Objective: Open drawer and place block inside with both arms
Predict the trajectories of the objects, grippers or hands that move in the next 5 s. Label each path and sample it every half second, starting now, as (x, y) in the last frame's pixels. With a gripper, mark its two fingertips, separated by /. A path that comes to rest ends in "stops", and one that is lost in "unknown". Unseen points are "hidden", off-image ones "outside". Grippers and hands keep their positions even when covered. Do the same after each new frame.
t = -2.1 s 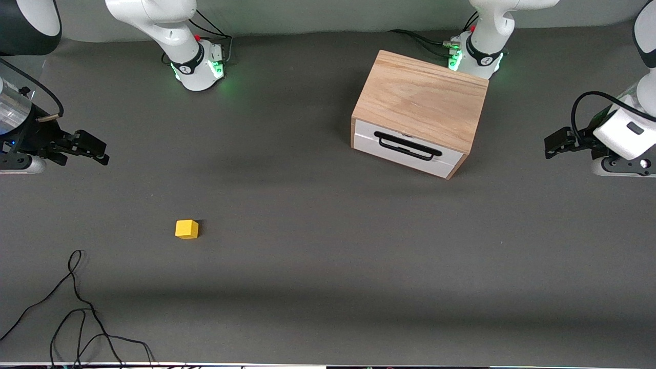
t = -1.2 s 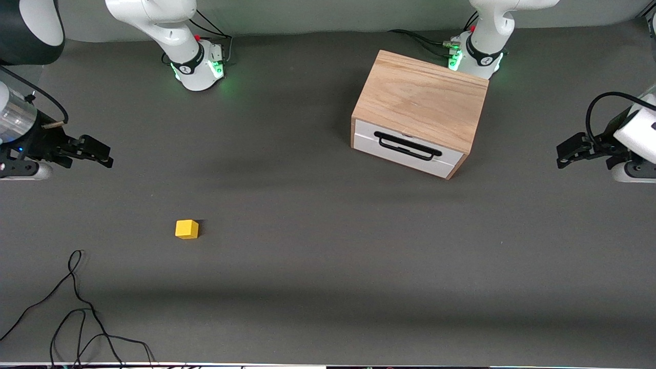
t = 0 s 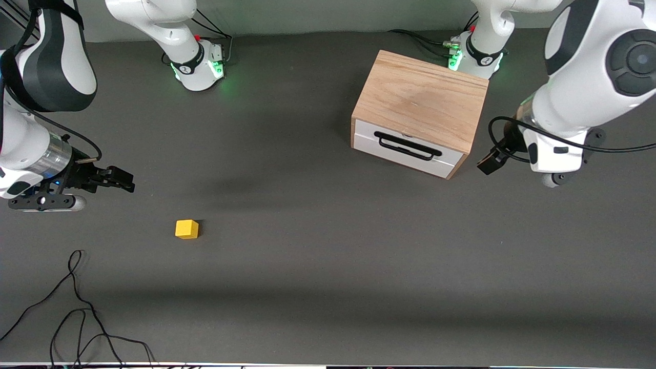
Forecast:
robot's left gripper: (483, 165)/(508, 137) (456, 152)/(465, 116) (410, 138)/(417, 105) (405, 140)/(411, 109) (402, 155)/(408, 126) (400, 158)/(405, 130) (405, 174)/(410, 144) (405, 180)/(410, 151) stops
robot's right gripper: (97, 189)/(132, 189) (103, 193)/(137, 192) (126, 216)/(157, 215) (141, 229)/(170, 229) (156, 234)/(183, 234) (164, 230)/(190, 230) (169, 229)/(194, 228) stops

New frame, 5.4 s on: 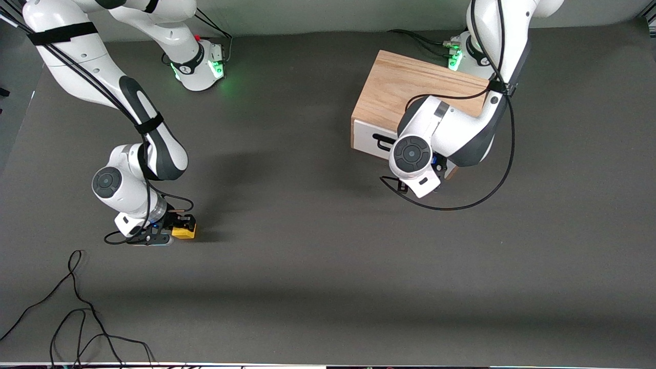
yellow block: (184, 229) (184, 229) (184, 229) (184, 229) (177, 232) (161, 228) (186, 204) (291, 163) (358, 156) (382, 157) (386, 158)
white-fronted wooden drawer: (415, 122) (414, 124) (409, 139) (406, 148) (401, 160) (399, 166) stops
robot's left gripper: (403, 182)/(407, 154) (401, 185)/(406, 156) (395, 199)/(400, 170) (390, 210)/(396, 181) (383, 225)/(389, 196) (395, 245)/(402, 214) (492, 220)/(515, 190) (544, 178)/(581, 161) (549, 153)/(590, 150) (547, 145)/(589, 144) (551, 148)/(594, 149)
robot's right gripper: (176, 230)/(191, 229) (176, 230)/(191, 229) (176, 230)/(191, 229) (176, 230)/(191, 229) (172, 233)/(187, 232) (150, 231)/(167, 231) (168, 203)/(189, 203) (274, 150)/(296, 153) (353, 150)/(374, 151) (374, 158)/(391, 161) (377, 159)/(393, 163)

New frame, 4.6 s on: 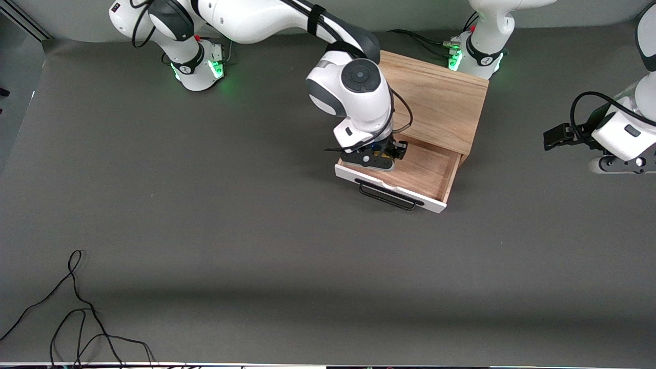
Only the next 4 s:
robot's right gripper: (374, 158)/(392, 161) (377, 158)/(393, 163) (378, 158)/(395, 163) (377, 152)/(405, 160) (353, 156)/(385, 164) (263, 173)/(299, 181) (148, 177)/(180, 188) (77, 175)/(110, 180) (70, 175)/(107, 175)

